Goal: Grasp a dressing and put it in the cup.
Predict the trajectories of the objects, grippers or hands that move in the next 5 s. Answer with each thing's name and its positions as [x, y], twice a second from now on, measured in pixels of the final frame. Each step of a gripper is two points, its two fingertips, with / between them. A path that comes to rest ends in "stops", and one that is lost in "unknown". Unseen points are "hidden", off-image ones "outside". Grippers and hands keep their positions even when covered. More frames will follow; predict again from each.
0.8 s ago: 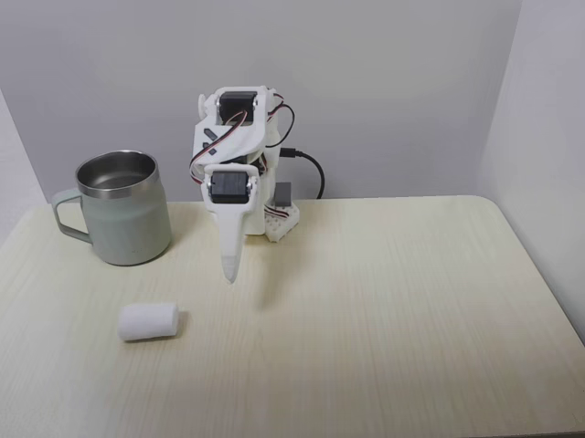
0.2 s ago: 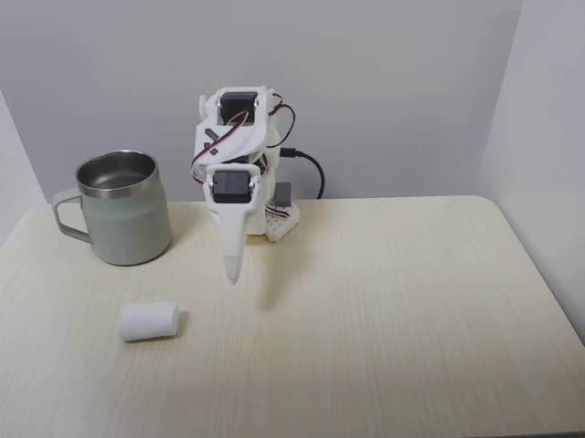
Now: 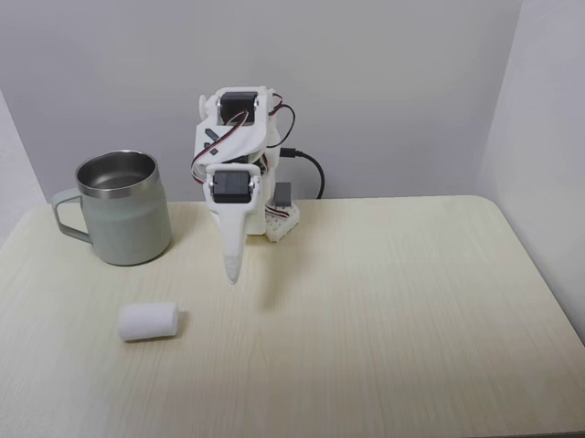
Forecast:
white gauze roll: [148, 321] [148, 321] [148, 321] [148, 321] [148, 319] [149, 316] [149, 302] [134, 230] [115, 186] [116, 163] [122, 147]
white robot gripper: [233, 284]/[234, 276] [218, 220]/[218, 215] [190, 172]/[194, 178] [166, 238]/[171, 233] [161, 285]/[163, 270] [156, 331]/[156, 308] [154, 321]/[154, 300] [136, 248]/[140, 232] [115, 203]/[122, 189] [117, 180]/[125, 168] [123, 164]/[131, 154]

